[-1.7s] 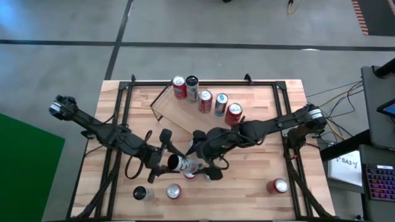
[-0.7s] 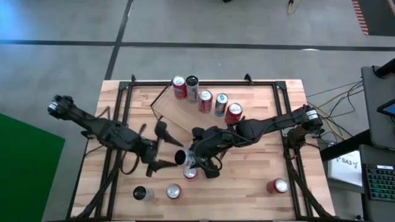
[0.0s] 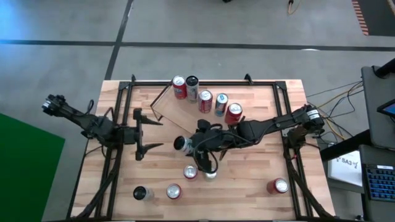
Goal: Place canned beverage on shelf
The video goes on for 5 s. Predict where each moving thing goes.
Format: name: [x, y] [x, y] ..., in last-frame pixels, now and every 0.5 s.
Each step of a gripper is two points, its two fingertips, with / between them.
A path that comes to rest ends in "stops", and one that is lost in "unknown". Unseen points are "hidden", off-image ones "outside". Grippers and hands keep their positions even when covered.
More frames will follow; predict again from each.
tall silver can with black lid: [186, 146] [188, 129] [189, 117] [184, 117] [181, 119] [185, 115] [186, 113] [187, 113] [187, 112] [189, 113] [190, 114]
robot's left gripper: [163, 125]/[163, 143] [150, 116]/[154, 133] [141, 109]/[145, 126] stops
robot's right gripper: [186, 153]/[186, 142] [174, 139]/[177, 128] [182, 118]/[188, 109] [174, 119]/[182, 110] [175, 117]/[183, 109] [179, 112]/[188, 107] [180, 112]/[189, 107] [180, 111]/[190, 106] stops

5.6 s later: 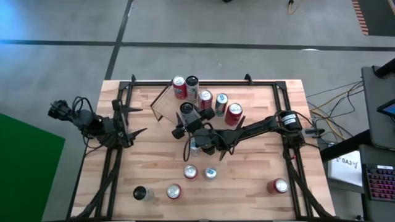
tall silver can with black lid: [189, 115] [188, 116] [186, 116] [186, 116] [186, 116] [186, 116] [186, 116] [183, 113] [183, 112] stops
robot's right gripper: [178, 111]/[191, 103] [175, 111]/[189, 102] [175, 108]/[189, 99] [174, 118]/[184, 108] [180, 128]/[180, 128] [198, 123]/[198, 123] [195, 115]/[195, 115] [192, 111]/[192, 111] [192, 116]/[192, 116] [188, 115]/[188, 115] [190, 111]/[190, 111]

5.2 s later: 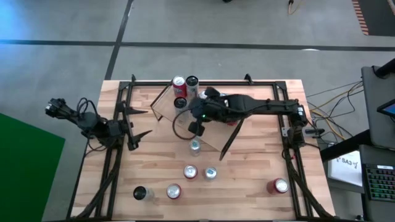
tall silver can with black lid: [181, 110] [181, 110] [181, 110] [181, 110] [182, 107] [183, 103] stops
robot's left gripper: [148, 113]/[153, 130] [159, 113]/[163, 125] [169, 117]/[170, 120] [177, 119]/[177, 119] [181, 113]/[181, 113] [181, 109]/[181, 109] [181, 108]/[181, 108] [182, 107]/[182, 107] [181, 105]/[181, 105] [177, 110]/[177, 110] [174, 123]/[174, 123]
robot's right gripper: [193, 109]/[193, 109] [196, 106]/[196, 106] [200, 105]/[200, 105] [204, 104]/[204, 104] [204, 105]/[204, 105] [204, 105]/[204, 105] [204, 105]/[204, 105] [204, 105]/[204, 105] [205, 105]/[205, 105] [205, 106]/[205, 106] [204, 112]/[204, 112]

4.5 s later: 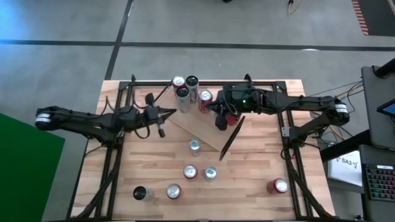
robot's left gripper: [177, 110]/[177, 110] [174, 123]/[174, 123] [170, 122]/[170, 122] [168, 119]/[168, 119] [169, 121]/[169, 121] [166, 141]/[166, 141] [164, 154]/[164, 154] stops
robot's right gripper: [205, 106]/[205, 106] [204, 112]/[204, 112] [201, 134]/[201, 134] [195, 159]/[195, 159] [212, 173]/[212, 173] [216, 190]/[216, 190] [210, 184]/[211, 180] [208, 183]/[211, 166] [209, 181]/[212, 165] stops

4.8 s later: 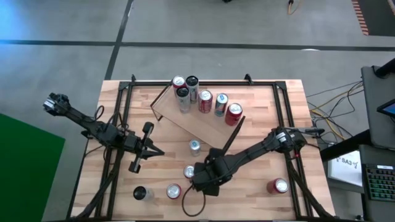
slim silver can with blue tab: hidden hidden hidden [197, 157] [198, 149] [199, 136] [200, 127] [200, 127] [196, 131] [184, 138] [167, 148]
robot's left gripper: [164, 154]/[164, 154] [164, 154]/[164, 154] [165, 149]/[165, 149] [164, 134]/[164, 134] [158, 127]/[158, 127] [162, 130]/[162, 130] [182, 129]/[182, 137] [197, 123]/[200, 140] [203, 125]/[205, 137] [202, 131]/[203, 141] [182, 144]/[179, 155]
robot's right gripper: [209, 178]/[211, 164] [210, 176]/[212, 165] [211, 175]/[213, 165] [204, 161]/[208, 152] [198, 140]/[201, 131] [200, 132]/[202, 122] [205, 133]/[206, 122] [204, 132]/[205, 121] [200, 136]/[202, 125] [200, 140]/[202, 124] [197, 154]/[197, 135]

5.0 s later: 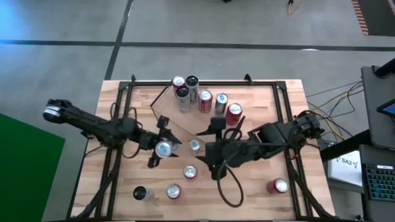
slim silver can with blue tab: [167, 148] [160, 147] [162, 148] [176, 149] [185, 149] [187, 148] [193, 136] [200, 125] [207, 121] stops
robot's left gripper: [182, 144]/[179, 155] [176, 143]/[173, 154] [177, 144]/[174, 155] [190, 142]/[188, 153] [198, 144]/[196, 154] [198, 139]/[197, 153] [193, 132]/[192, 146] [177, 113]/[181, 127] [168, 110]/[172, 124] stops
robot's right gripper: [197, 154]/[197, 135] [191, 171]/[188, 153] [198, 156]/[199, 137] [192, 161]/[191, 141] [182, 157]/[183, 138] [182, 152]/[182, 140] [185, 141]/[188, 129] [192, 124]/[199, 115] [200, 119]/[207, 113] [203, 117]/[211, 112] [202, 117]/[212, 112]

